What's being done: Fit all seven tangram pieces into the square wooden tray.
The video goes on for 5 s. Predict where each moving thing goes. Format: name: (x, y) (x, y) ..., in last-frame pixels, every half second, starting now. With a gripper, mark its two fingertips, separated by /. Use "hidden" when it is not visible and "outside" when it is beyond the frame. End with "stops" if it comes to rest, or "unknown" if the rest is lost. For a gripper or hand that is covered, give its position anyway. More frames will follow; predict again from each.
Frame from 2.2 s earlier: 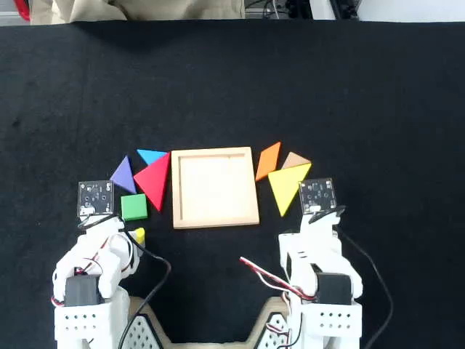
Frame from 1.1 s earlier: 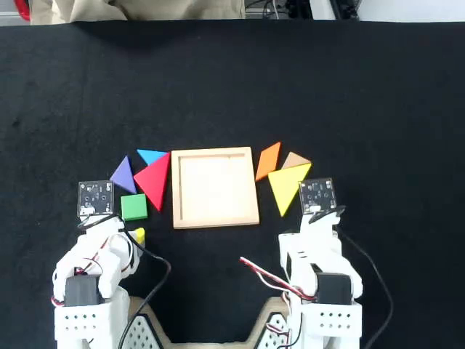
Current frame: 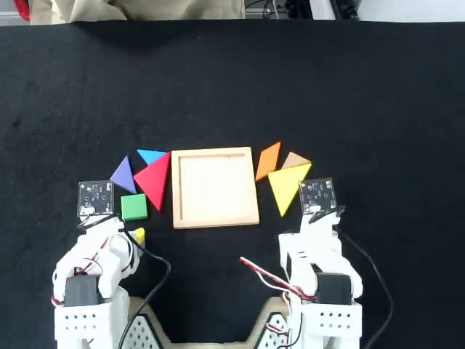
left gripper: (140, 230)/(109, 234) (140, 230)/(109, 234) (140, 230)/(109, 234) (140, 230)/(109, 234) (145, 231)/(113, 234) (144, 230)/(113, 234) (139, 229)/(107, 233) (133, 223)/(101, 227) (129, 197)/(96, 200) (125, 176)/(92, 183) (144, 173)/(108, 175)
right gripper: (292, 231)/(320, 228) (292, 231)/(320, 228) (292, 231)/(320, 228) (292, 231)/(320, 228) (292, 231)/(320, 228) (294, 224)/(321, 222) (296, 213)/(322, 212) (294, 202)/(320, 201) (274, 188)/(303, 186) (279, 190)/(309, 188) (284, 193)/(312, 189)

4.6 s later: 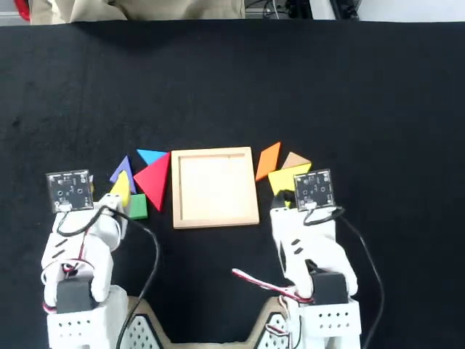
yellow large triangle: (287, 184) (287, 184) (287, 184) (287, 184) (287, 184) (287, 184) (287, 184) (287, 184) (292, 184) (300, 182) (307, 179)
left gripper: (124, 172)/(92, 179) (150, 174)/(113, 174) (151, 176)/(115, 176) (152, 178)/(116, 177) stops
right gripper: (283, 191)/(312, 188) (284, 193)/(312, 190) (279, 197)/(308, 193) (278, 195)/(308, 191) (282, 177)/(314, 173) (279, 171)/(312, 164) (271, 190)/(305, 179) (268, 200)/(300, 187) (276, 199)/(306, 187) (288, 195)/(313, 184) (298, 192)/(321, 180)

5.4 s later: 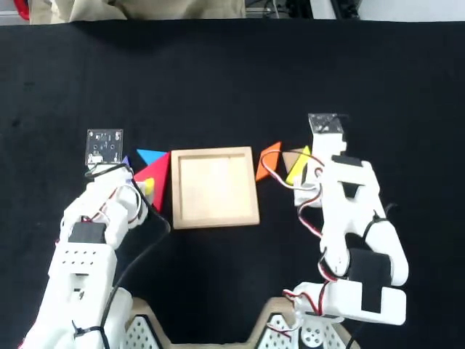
yellow large triangle: (309, 177) (309, 177) (309, 177) (309, 177) (309, 177) (309, 177) (309, 177) (312, 176) hidden hidden (216, 199)
left gripper: (152, 180)/(116, 179) (151, 180)/(116, 179) (151, 180)/(116, 179) (151, 180)/(116, 179) (151, 180)/(116, 179) (151, 180)/(116, 179) (151, 180)/(116, 179) (151, 180)/(116, 179) (151, 180)/(116, 179) (130, 178)/(96, 181) (105, 175)/(71, 184)
right gripper: (302, 191)/(325, 180) (308, 185)/(338, 179) (286, 174)/(320, 169) (283, 167)/(317, 161) (282, 167)/(316, 161) (288, 167)/(317, 161) (294, 167)/(318, 161) (300, 165)/(321, 160) (281, 162)/(302, 155) (254, 174)/(262, 165) (226, 191)/(219, 179)

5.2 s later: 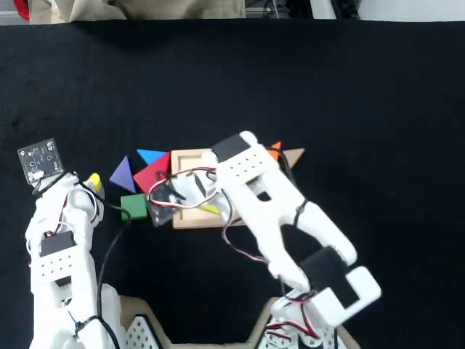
yellow large triangle: (216, 199) (209, 197) (206, 192) (203, 189) (203, 189) (192, 183) (190, 185) (189, 187) (189, 187) (188, 184) (185, 178)
square wooden tray: (215, 188) (215, 188) (215, 188) (215, 188) (214, 188) (212, 184) (212, 184) (212, 184) (212, 184) (211, 183) (208, 180)
right gripper: (217, 196)/(205, 183) (220, 195)/(208, 179) (226, 191)/(212, 174) (232, 188)/(220, 169) (230, 185)/(217, 169) (216, 170)/(204, 156) (207, 165)/(195, 152) (203, 172)/(192, 158) (206, 191)/(194, 175) (206, 188)/(196, 173) (212, 179)/(202, 162)

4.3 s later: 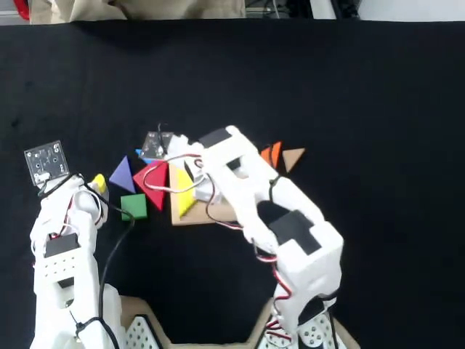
yellow large triangle: (189, 186) (186, 180) (185, 177) (185, 177) (185, 177) (185, 177) (186, 179) (184, 180) (180, 182) stops
square wooden tray: (211, 184) (209, 181) (208, 180) (208, 180) (208, 180) (208, 180) (206, 181) (203, 182) (199, 182) stops
red large triangle: (154, 180) (154, 180) (154, 180) (154, 180) (154, 180) (154, 180) (153, 181) (150, 183) (147, 185) stops
purple medium triangle: (124, 177) (124, 177) hidden (124, 177) (124, 177) (124, 177) (121, 177) (117, 178) (113, 178) stops
left gripper: (102, 175)/(68, 185) (103, 175)/(69, 185) (138, 176)/(103, 178) (167, 167)/(128, 165) (169, 162)/(131, 162) (168, 166)/(131, 164) (169, 172)/(132, 167) (168, 177)/(128, 173) (164, 181)/(120, 179) (155, 182)/(117, 175) (156, 182)/(118, 176)
right gripper: (204, 191)/(193, 177) (210, 182)/(200, 166) (245, 185)/(251, 170) (267, 193)/(284, 179) (267, 195)/(286, 182) stops

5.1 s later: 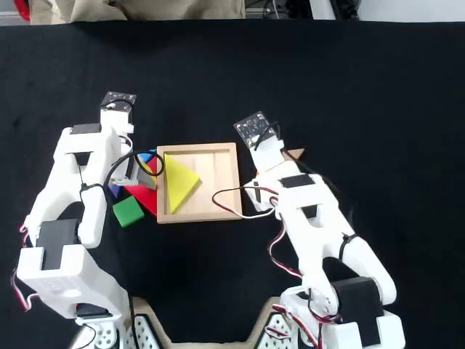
red large triangle: (146, 185) (146, 185) (146, 185) (146, 185) (146, 186) (145, 186) (139, 187) (135, 187) (132, 187) (127, 190) (126, 192)
blue small triangle: (145, 156) (145, 156) (145, 156) (145, 156) (145, 156) (144, 155) (142, 154) (140, 153) (139, 153) stops
green square: (128, 212) (128, 212) (128, 212) (128, 212) (128, 212) (126, 212) (122, 214) (119, 215) (118, 217) (116, 219) (116, 220)
purple medium triangle: (111, 178) (109, 177) (106, 175) hidden hidden (105, 175) hidden hidden hidden hidden (103, 172)
left gripper: (156, 182)/(118, 176) (155, 180)/(115, 175) (154, 178)/(111, 175) (158, 180)/(114, 177) (161, 182)/(118, 179) (159, 185)/(116, 179) (155, 186)/(114, 179) (153, 187)/(112, 178) (150, 183)/(112, 176) (143, 181)/(104, 183) (139, 185)/(93, 199)

